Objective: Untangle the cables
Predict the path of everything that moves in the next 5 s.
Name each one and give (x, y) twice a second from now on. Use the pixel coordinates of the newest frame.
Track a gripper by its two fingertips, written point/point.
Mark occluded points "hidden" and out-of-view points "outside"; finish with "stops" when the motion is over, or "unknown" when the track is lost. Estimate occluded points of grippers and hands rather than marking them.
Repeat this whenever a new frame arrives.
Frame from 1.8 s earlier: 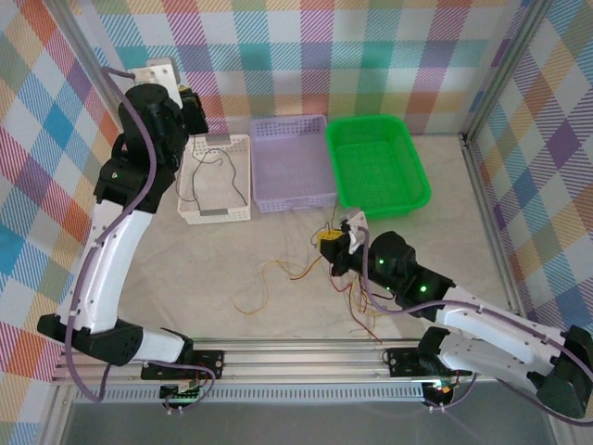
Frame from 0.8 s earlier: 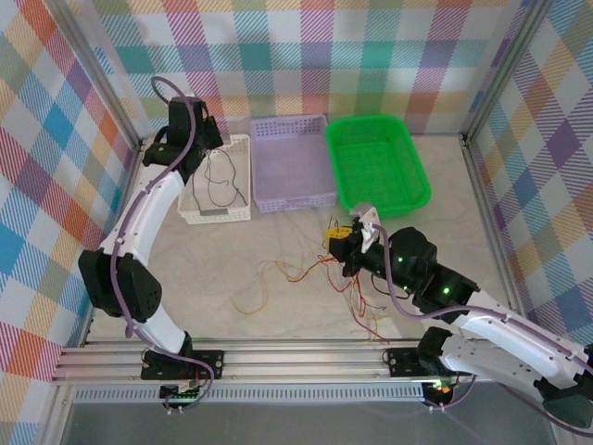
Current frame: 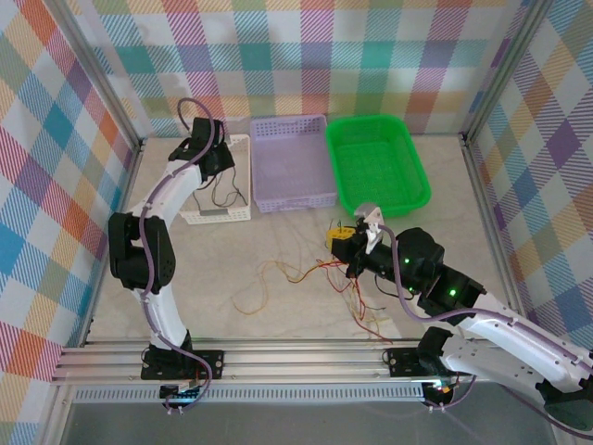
black cable: (339, 248) (339, 248) (335, 239) (323, 225) (315, 215) (309, 210) (307, 210) (306, 212) (308, 202) (312, 190) (317, 178)
red cable: (344, 279) (344, 279) (341, 281) (324, 276) (316, 257) (311, 245) (311, 248) (312, 252) (317, 264) (320, 275) (317, 284)
red cable: (334, 278) (334, 278) (335, 283) (323, 283) (325, 261) (326, 248) (324, 250) (323, 253) (327, 264) (328, 276) (323, 288)
red cable: (356, 301) (356, 301) (356, 303) (339, 300) (329, 291) (322, 285) (320, 286) (318, 287) (321, 293) (323, 300) (320, 308)
yellow cable: (356, 297) (356, 297) (354, 299) (334, 293) (317, 277) (307, 268) (307, 267) (308, 269) (311, 275) (315, 284) (321, 297)
yellow cable: (276, 280) (276, 280) (277, 280) (275, 280) (282, 268) (285, 261) (286, 260) (287, 260) (293, 256) (301, 255) (312, 257)
robot's left gripper: (217, 160)/(218, 160) (215, 165)/(223, 162) (215, 169)/(228, 160) (269, 216)/(281, 211) (294, 247)/(305, 246) (296, 252)/(308, 252) (286, 246)/(300, 244) (292, 246)/(305, 240) (298, 243)/(305, 239) (310, 260)/(321, 255) (313, 272)/(324, 269)
robot's right gripper: (327, 234)/(328, 234) (328, 234)/(329, 233) (323, 214)/(323, 214) (312, 180)/(313, 179) (300, 154)/(301, 153) (295, 153)/(296, 152) (296, 156)/(296, 156) (293, 160)/(293, 159) (290, 164)/(291, 163) (295, 144)/(295, 143) (295, 121)/(296, 120)

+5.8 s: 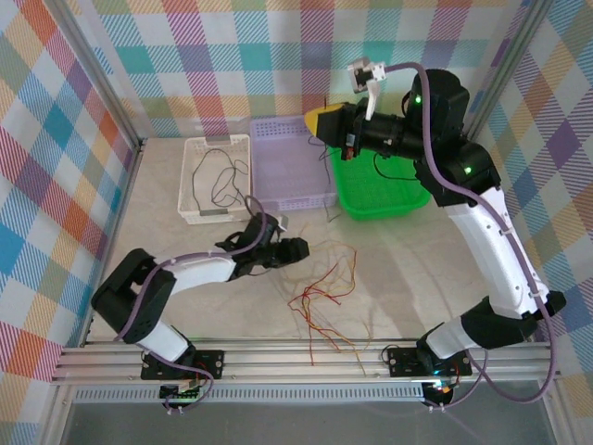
black cable: (324, 159) (322, 190) (318, 200) (310, 208) (304, 211) (301, 216) (292, 237) (280, 250) (258, 218) (236, 186) (222, 169)
robot's left gripper: (296, 256)/(309, 252) (304, 230)/(315, 231) (316, 236)/(327, 242) (307, 227)/(320, 236) (310, 222)/(321, 231) (317, 226)/(318, 227) (309, 229)/(309, 229) (274, 190)/(274, 190) (233, 132)/(233, 132) (215, 109)/(215, 109) (212, 107)/(212, 107)
robot's right gripper: (307, 117)/(308, 117) (309, 147)/(310, 146) (300, 161)/(301, 161) (291, 174)/(292, 174) (285, 177)/(286, 177) (280, 181)/(280, 181) (289, 181)/(296, 180) (329, 200)/(351, 192) (315, 265)/(337, 255) (308, 307)/(329, 294) (301, 326)/(321, 311)

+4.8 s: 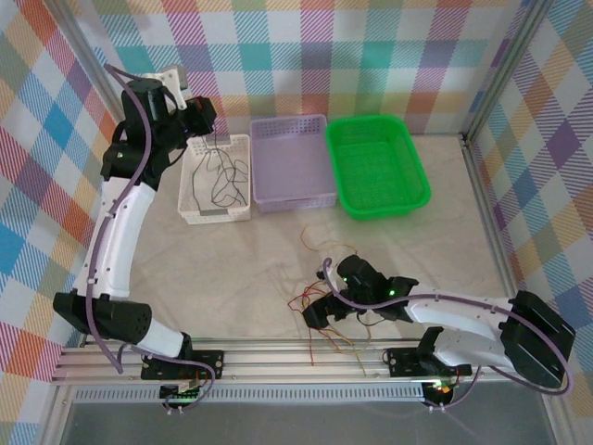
black cable: (222, 167) (222, 173) (222, 179) (223, 184) stops
red cable: (313, 299) (313, 300) (312, 301) (312, 294) (311, 275) (310, 259) (310, 247) (310, 237) (310, 242) (307, 244) (301, 245)
red cable: (315, 308) (316, 308) (317, 308) (320, 300) (326, 278) (326, 265) (322, 259) (318, 255) (317, 258) (312, 259) (303, 258)
red cable: (317, 321) (317, 321) (317, 321) (317, 313) (318, 292) (319, 280) (319, 274) (319, 270) (319, 273) (317, 279) (313, 288)
yellow cable: (330, 319) (331, 317) (332, 315) (331, 308) (326, 295) (323, 285) (322, 278) (321, 272) (321, 274) (314, 267) (302, 255)
yellow cable: (329, 261) (331, 263) (332, 264) (328, 265) (314, 268) (307, 268) (304, 266) (301, 264) (301, 266) (301, 268) (302, 272)
robot's left gripper: (210, 105)/(210, 105) (213, 110)/(213, 110) (219, 129)/(219, 129) (222, 144)/(222, 144) (223, 157)/(226, 156) (217, 161)/(231, 154) (224, 158)/(238, 145) (264, 219)/(277, 209) (286, 231)/(293, 222) (294, 236)/(297, 233) (292, 240)/(292, 240)
robot's right gripper: (303, 317)/(323, 304) (298, 328)/(317, 314) (302, 322)/(311, 316) (305, 310)/(307, 308) (310, 293)/(311, 292) (319, 292)/(320, 290) (319, 259)/(319, 258) (308, 253)/(309, 253) (306, 255)/(306, 254) (305, 256)/(305, 256) (309, 262)/(311, 258)

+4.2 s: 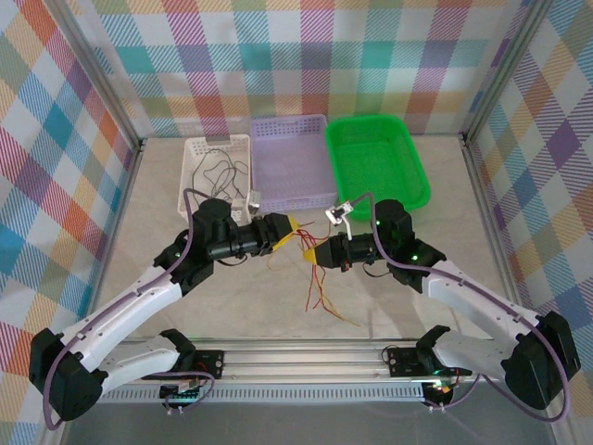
red cable: (310, 244) (305, 245) (299, 245) (296, 245) (296, 244) (296, 244) (299, 243) (309, 237) (311, 229) (312, 223) (315, 219)
red cable: (317, 260) (308, 259) (300, 257) (294, 256) (293, 255) (293, 256) (297, 259) (310, 267) (315, 269) stops
red cable: (320, 274) (315, 283) (311, 291) (308, 296) (306, 296) (307, 297) (311, 299) (311, 298) (303, 294) stops
yellow cable: (321, 274) (309, 262) (298, 250) (291, 243) (292, 243) (293, 243) (296, 246) (304, 268) (301, 276) (299, 270) (304, 266)
robot's left gripper: (292, 233)/(298, 226) (295, 235)/(295, 235) (289, 243)/(289, 243) (289, 243)/(289, 242) (290, 243)/(290, 243) (292, 242)/(293, 242) (293, 243)/(293, 243) (286, 251)/(290, 249) (287, 260)/(297, 255) (305, 261)/(312, 258) (308, 263)/(312, 261)
robot's right gripper: (305, 255)/(305, 255) (305, 257)/(305, 257) (313, 263)/(316, 257) (304, 257)/(308, 254) (299, 249)/(300, 249) (296, 250)/(299, 248) (297, 250)/(297, 250) (316, 234)/(316, 234) (314, 222)/(315, 221) stops

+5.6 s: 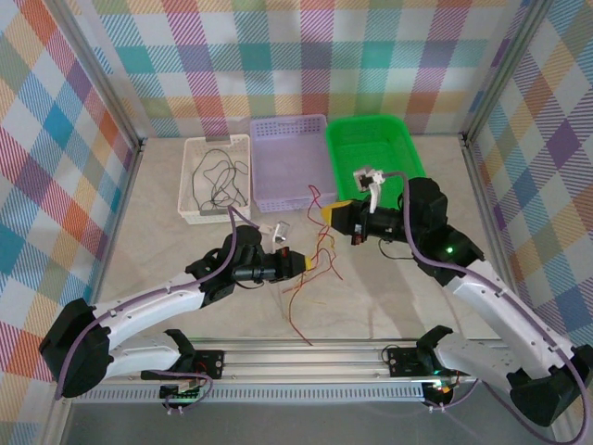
red cable: (319, 215) (331, 209) (327, 197) (310, 182) (295, 162) (292, 165) (294, 174) (296, 177) (289, 156) (296, 167) (296, 170)
red cable: (316, 262) (321, 256) (319, 252) (313, 248) stops
red cable: (300, 293) (286, 296) (277, 297) stops
yellow cable: (310, 261) (291, 268) (278, 273) (270, 276) (266, 271) stops
yellow cable: (306, 254) (302, 246) (297, 248) (293, 258) (289, 261) stops
robot's left gripper: (311, 265)/(311, 265) (304, 271)/(304, 271) (283, 256)/(283, 256) (280, 258)/(280, 258) (277, 261)/(277, 261) stops
robot's right gripper: (323, 210)/(324, 210) (346, 200)/(346, 199) (345, 189)/(346, 189) (316, 168)/(316, 168) (300, 144)/(301, 144) (293, 144)/(294, 145) (296, 156)/(296, 157) (299, 160)/(300, 161) (296, 133)/(296, 134) (303, 149)/(304, 150) (303, 151)/(310, 156)

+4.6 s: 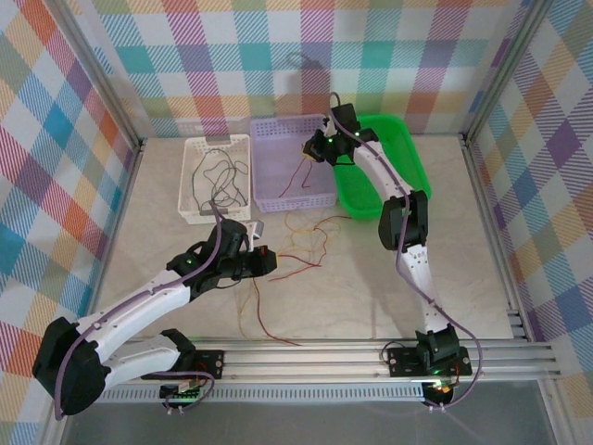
yellow cable: (265, 270) (265, 270) (265, 267) (266, 258) (268, 240) (272, 219) (291, 195) (324, 168) (362, 151) (382, 145) (390, 143)
robot's left gripper: (276, 260)/(276, 260) (275, 262)/(275, 262) (275, 260)/(275, 260) (269, 261)/(269, 261) (270, 240)/(270, 240) (272, 225)/(272, 225) (288, 204)/(288, 204) (322, 172)/(322, 172) (364, 161)/(364, 161) (384, 149)/(384, 149) (392, 149)/(392, 149)
robot's right gripper: (304, 152)/(305, 152) (302, 150)/(310, 156) (305, 125)/(319, 133) (325, 130)/(354, 134) (385, 185)/(423, 181) (414, 232)/(455, 231) (421, 244)/(462, 245) (419, 245)/(459, 246) stops

